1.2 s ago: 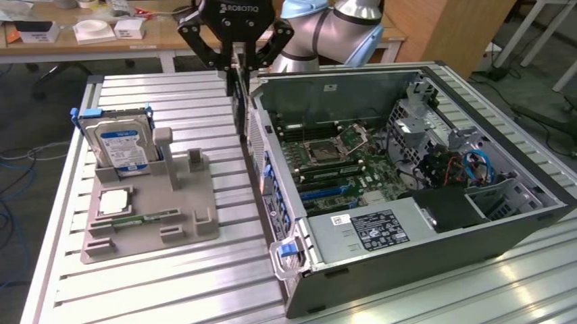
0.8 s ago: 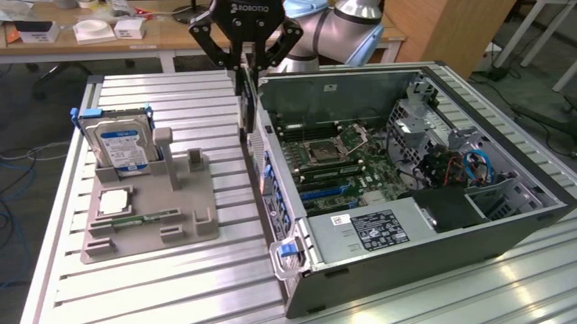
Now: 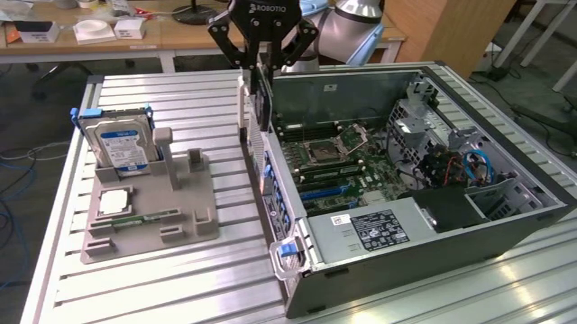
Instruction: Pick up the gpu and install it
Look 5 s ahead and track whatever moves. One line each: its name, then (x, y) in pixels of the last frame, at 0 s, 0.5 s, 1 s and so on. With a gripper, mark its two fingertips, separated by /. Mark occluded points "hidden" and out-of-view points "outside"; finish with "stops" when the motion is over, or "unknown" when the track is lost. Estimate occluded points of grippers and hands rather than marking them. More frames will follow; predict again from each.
graphics card: (263, 92) (275, 92) (287, 92) (298, 92) (310, 92) (321, 91) (332, 91) (342, 90) (353, 89) (360, 89) (365, 88)
gripper: (264, 92)/(252, 93) (270, 92)/(258, 92) (281, 91)/(270, 92) (295, 91)/(284, 91) (308, 90)/(297, 90) (321, 89)/(310, 89) (333, 88)/(322, 89) (344, 88)/(334, 88) (355, 87)/(346, 88) (366, 86)/(357, 87) (374, 86)/(365, 86)

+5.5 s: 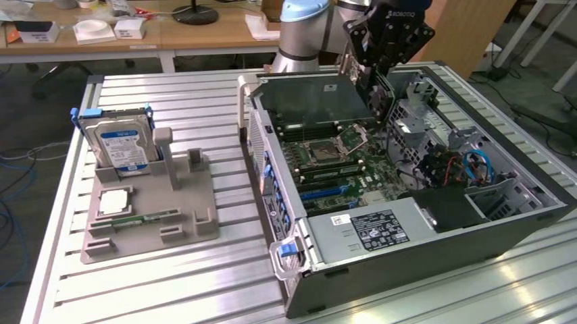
graphics card: (370, 88) (369, 88) (368, 87) (367, 86) (365, 86) (364, 85) (362, 85) stops

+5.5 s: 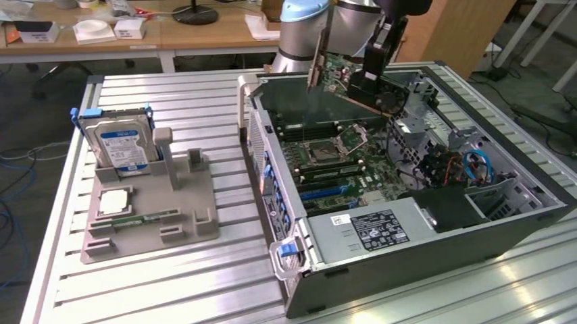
graphics card: (358, 85) (357, 85) (356, 86) (356, 87) (355, 88) (354, 88) (354, 89) (353, 90) (353, 93) (352, 96) (351, 101)
gripper: (370, 86)/(366, 91) (369, 87)/(367, 92) (368, 87)/(367, 92) (368, 87)/(367, 93) (367, 88)/(367, 94) (366, 88)/(367, 94) (366, 89)/(368, 95) (365, 90)/(368, 96) (364, 91)/(368, 97) (363, 94)/(367, 100) (362, 97)/(366, 103)

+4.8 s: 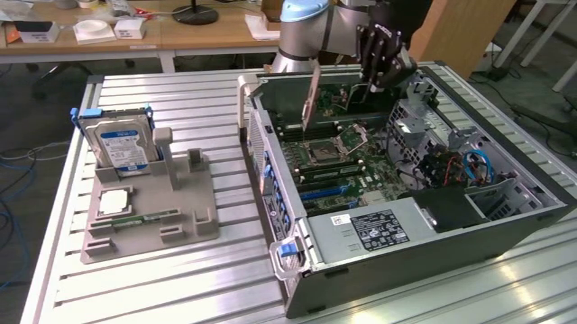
graphics card: (352, 98) (351, 104) (350, 111) (349, 117) (348, 123) (348, 127) (348, 131) (347, 135) (347, 138) (346, 142) (345, 147)
gripper: (362, 96)/(366, 102) (361, 99)/(366, 105) (360, 103)/(365, 109) (360, 110)/(365, 116) (359, 116)/(364, 122) (358, 121)/(364, 127) (358, 126)/(363, 132) (357, 131)/(362, 137) (358, 134)/(363, 141) (359, 138)/(364, 145) (359, 142)/(363, 148)

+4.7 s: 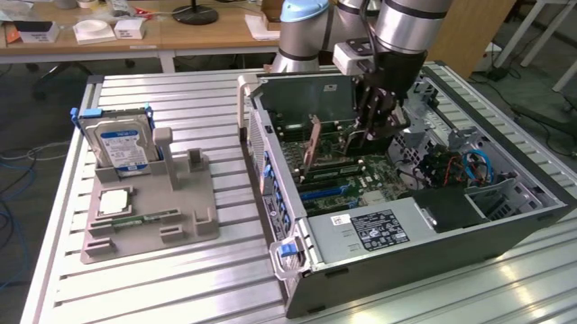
graphics card: (346, 144) (344, 148) (342, 152) (341, 155) (339, 158) (337, 161) (335, 164) (333, 168) (331, 171) (329, 175) (328, 175)
gripper: (359, 140)/(364, 146) (357, 144)/(361, 150) (352, 148)/(356, 154) (352, 151)/(356, 158) (352, 152)/(356, 159) (348, 156)/(352, 162) (345, 160)/(349, 166) (343, 163)/(347, 170) (341, 167)/(345, 174) (338, 170)/(341, 177) (334, 172)/(338, 178)

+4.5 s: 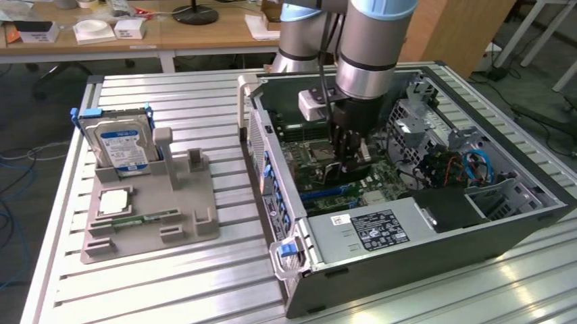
gripper: (338, 170)/(341, 177) (334, 172)/(338, 178) (334, 172)/(338, 178) (333, 172)/(336, 179) (333, 173)/(336, 180) (331, 174)/(334, 181) stops

